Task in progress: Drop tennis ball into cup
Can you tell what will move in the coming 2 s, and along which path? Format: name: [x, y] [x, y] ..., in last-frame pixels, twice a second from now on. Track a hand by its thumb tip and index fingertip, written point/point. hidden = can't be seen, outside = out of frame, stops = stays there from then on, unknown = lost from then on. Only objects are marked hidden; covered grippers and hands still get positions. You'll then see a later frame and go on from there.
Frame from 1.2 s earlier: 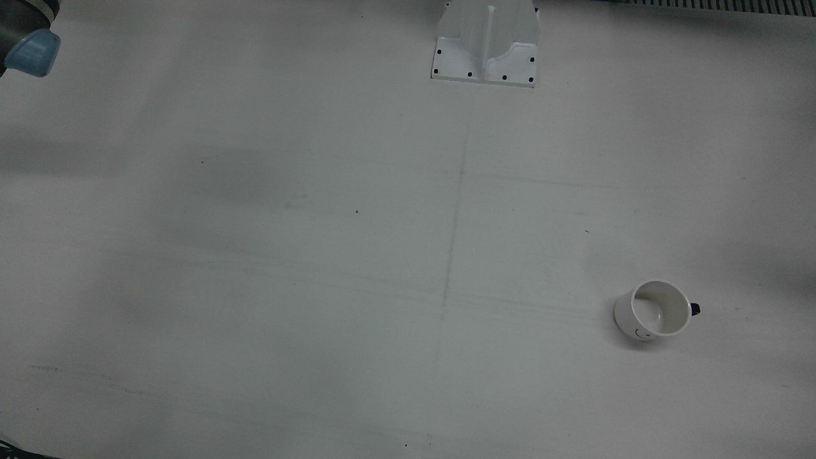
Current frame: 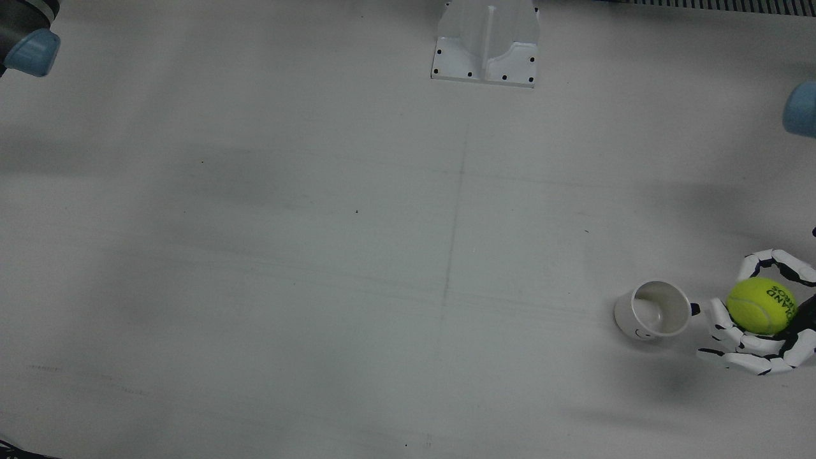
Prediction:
yellow tennis ball: [761, 307] [718, 309] [675, 311] [655, 313] [649, 315]
white five-fingered robot hand: [739, 282]/[715, 301] [714, 275]/[681, 315] [688, 268]/[647, 328] outside outside

